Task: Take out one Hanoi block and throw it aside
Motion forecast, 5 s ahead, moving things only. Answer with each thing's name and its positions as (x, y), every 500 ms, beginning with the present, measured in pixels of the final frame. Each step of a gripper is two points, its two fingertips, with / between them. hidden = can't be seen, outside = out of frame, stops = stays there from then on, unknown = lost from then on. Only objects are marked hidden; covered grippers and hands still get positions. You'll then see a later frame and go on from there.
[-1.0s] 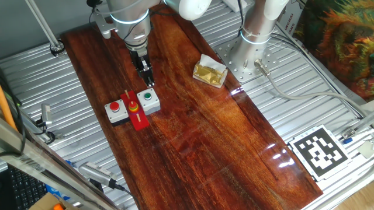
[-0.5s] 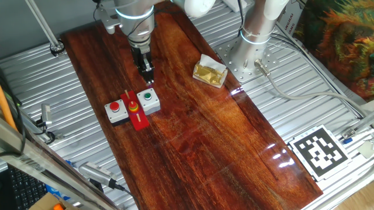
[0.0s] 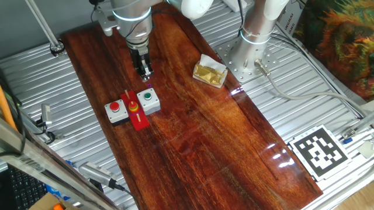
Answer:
black two-finger gripper: (144, 80)/(150, 79) (138, 83)/(146, 80) (124, 93)/(131, 91) (121, 99)/(128, 97) (120, 103)/(127, 101) (126, 103)/(133, 100) (128, 103)/(135, 100) (129, 103)/(136, 101) (129, 106)/(136, 104) (131, 107)/(139, 104) (131, 107)/(139, 105)

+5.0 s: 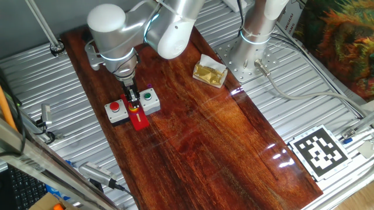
small red Hanoi block: (133, 104) (133, 104) (133, 103) (133, 101) (134, 98) (137, 87) (140, 71) (145, 74) (149, 86) stops
black two-finger gripper: (131, 107)/(139, 105) (132, 106)/(138, 104) (132, 105)/(137, 103) (131, 103)/(137, 101) (132, 99)/(137, 97) (135, 88)/(140, 86) (138, 72)/(144, 70) (140, 67)/(146, 65) (140, 69)/(147, 68) stops

